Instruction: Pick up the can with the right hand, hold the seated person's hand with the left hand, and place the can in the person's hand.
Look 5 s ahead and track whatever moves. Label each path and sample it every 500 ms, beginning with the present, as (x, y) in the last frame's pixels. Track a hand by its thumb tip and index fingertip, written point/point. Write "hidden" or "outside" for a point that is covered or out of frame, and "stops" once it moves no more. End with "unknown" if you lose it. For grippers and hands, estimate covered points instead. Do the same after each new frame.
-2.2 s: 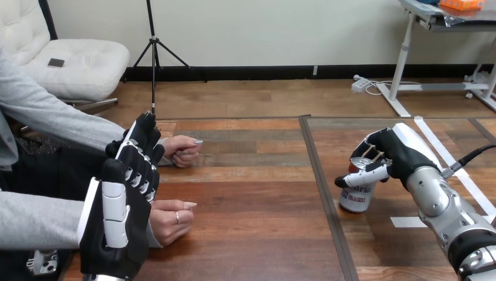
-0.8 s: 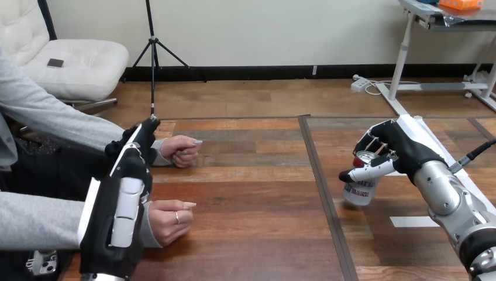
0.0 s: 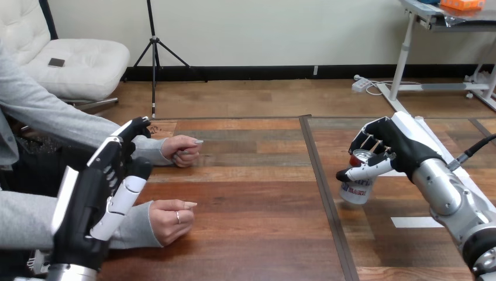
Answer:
red and white drink can: (359, 177) (364, 174) (361, 172) (357, 169) (356, 168) (355, 165) (353, 163) stops
left robot hand: (144, 160)/(147, 120) (147, 156)/(143, 117) (166, 178)/(148, 118) (185, 199)/(152, 120) (184, 217)/(154, 132) (181, 220)/(157, 138) (181, 226)/(159, 147) (173, 231)/(156, 154) (168, 240)/(155, 167) (162, 249)/(153, 179) (157, 255)/(151, 188)
right robot hand: (337, 176)/(350, 152) (343, 173)/(356, 149) (339, 171)/(352, 147) (336, 169)/(349, 145) (336, 167)/(347, 144) (334, 165)/(346, 140) (333, 161)/(345, 138) stops

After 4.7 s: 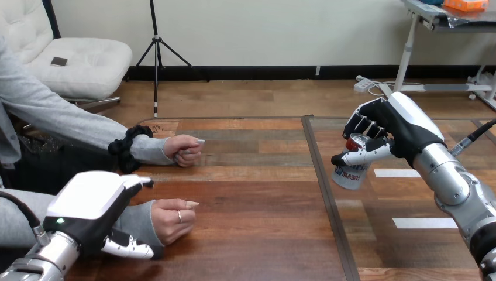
left robot hand: (159, 253)/(152, 184) (157, 256)/(150, 190) (154, 253)/(150, 186) (150, 248)/(144, 182) (146, 246)/(143, 179) (144, 245)/(141, 182) (136, 245)/(134, 188) (131, 243)/(127, 194) (129, 246)/(126, 196) (128, 246)/(126, 199) (125, 243)/(123, 200)

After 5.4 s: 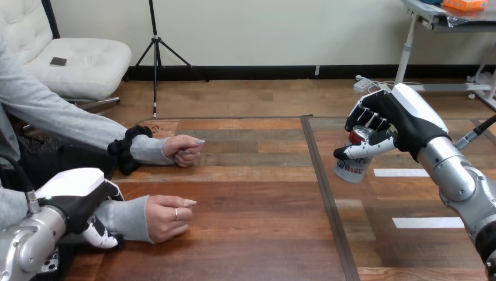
left robot hand: (123, 241)/(122, 202) (124, 239)/(121, 200) (124, 239)/(120, 200) (125, 240)/(121, 201) (129, 240)/(126, 200) (133, 235)/(129, 196) (135, 230)/(130, 189) (137, 225)/(131, 183) (138, 222)/(132, 180) (139, 221)/(133, 179) (141, 220)/(135, 178)
person's right hand with ring (left in image): (195, 203)/(184, 211) (198, 209)/(186, 217) (201, 210)/(188, 218) (201, 210)/(188, 218) (202, 209)/(189, 217) (204, 204)/(191, 212) (205, 194)/(193, 203) (206, 186)/(194, 196) (207, 182)/(195, 192) stops

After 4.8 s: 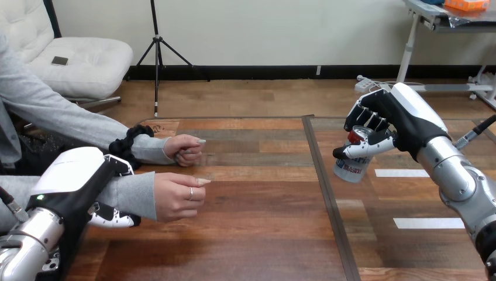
red and white drink can: (355, 154) (355, 154) (354, 154) (354, 154) (352, 154) (350, 155) (342, 156) (332, 157) (321, 158) (307, 160) (293, 165)
left robot hand: (140, 220)/(134, 178) (143, 220)/(136, 177) (147, 220)/(140, 177) (153, 219)/(146, 177) (162, 218)/(154, 176) (170, 218)/(162, 175) (177, 217)/(169, 175) (183, 215)/(174, 173) (186, 214)/(177, 172) stops
right robot hand: (333, 153)/(346, 130) (333, 153)/(346, 130) (333, 153)/(346, 130) (333, 153)/(345, 130) (332, 153)/(343, 130) (329, 153)/(341, 130) (322, 154)/(334, 131) (312, 155)/(324, 132) (301, 156)/(312, 133) (287, 157)/(298, 134) (272, 164)/(282, 140)
person's right hand with ring (left in image): (209, 181)/(198, 192) (210, 181)/(199, 192) (213, 183)/(203, 193) (219, 182)/(209, 192) (227, 180)/(220, 190) (235, 180)/(237, 188) (243, 179)/(255, 191) (247, 174)/(267, 195) (249, 170)/(271, 195) stops

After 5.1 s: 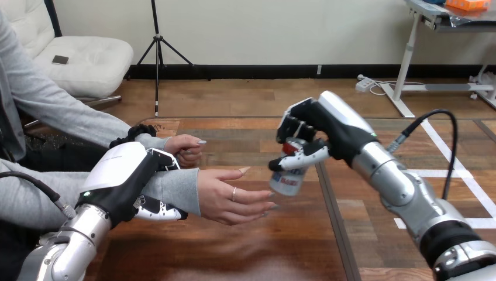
red and white drink can: (290, 167) (277, 174) (263, 178) (257, 179) (252, 179) (250, 178) (249, 175) (248, 174) (247, 175) (245, 176) (242, 175)
left robot hand: (188, 215)/(180, 172) (188, 215)/(180, 172) (188, 216)/(181, 172) (189, 216)/(182, 172) (189, 215)/(182, 171) (188, 214)/(181, 170) (187, 212)/(179, 169) (186, 212)/(178, 168) (186, 212)/(177, 168) (191, 219)/(184, 171) (207, 210)/(195, 161)
right robot hand: (270, 165)/(279, 142) (256, 173)/(264, 148) (242, 179)/(250, 154) (235, 181)/(241, 156) (230, 182)/(235, 156) (227, 180)/(232, 155) (224, 178)/(230, 153) (222, 177)/(227, 153) (222, 178)/(222, 150) (215, 168)/(211, 126) (212, 149)/(208, 110)
person's right hand with ring (left in image): (249, 168)/(274, 194) (246, 167)/(275, 196) (243, 169)/(277, 204) (242, 174)/(274, 197) (241, 177)/(271, 193) (240, 176)/(269, 191) (238, 174)/(268, 189) (237, 174)/(267, 187) (236, 174)/(266, 187) (234, 178)/(263, 190) (231, 177)/(260, 189)

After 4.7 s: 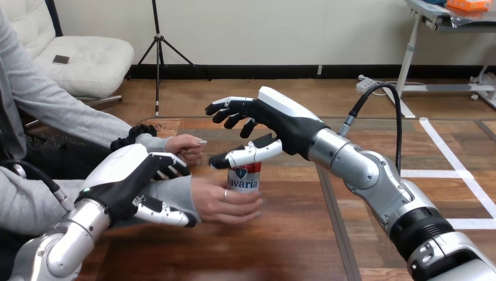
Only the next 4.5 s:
red and white drink can: (243, 177) (242, 174) (239, 176) (239, 184) (237, 190) (233, 193) (227, 196) (222, 194) stops
left robot hand: (195, 223)/(188, 172) (215, 201)/(199, 154) (222, 179)/(208, 147) (217, 169)/(208, 139) (211, 156)/(207, 126) (199, 139)/(199, 98) (178, 137)/(181, 90) (164, 158)/(177, 113) (159, 167)/(170, 117) (167, 168)/(175, 117)
right robot hand: (210, 161)/(206, 112) (213, 140)/(208, 109) (223, 132)/(215, 113) (234, 133)/(221, 113) (248, 131)/(231, 111) (278, 124)/(253, 97) (311, 132)/(275, 98) (328, 154)/(286, 117) (332, 170)/(286, 131) (335, 171)/(288, 130)
person's right hand with ring (left in image): (233, 181)/(261, 193) (230, 175)/(259, 187) (228, 179)/(255, 189) (226, 183)/(253, 196) (224, 187)/(251, 203) (221, 189)/(248, 207) (215, 193)/(243, 210) (209, 194)/(238, 206) stops

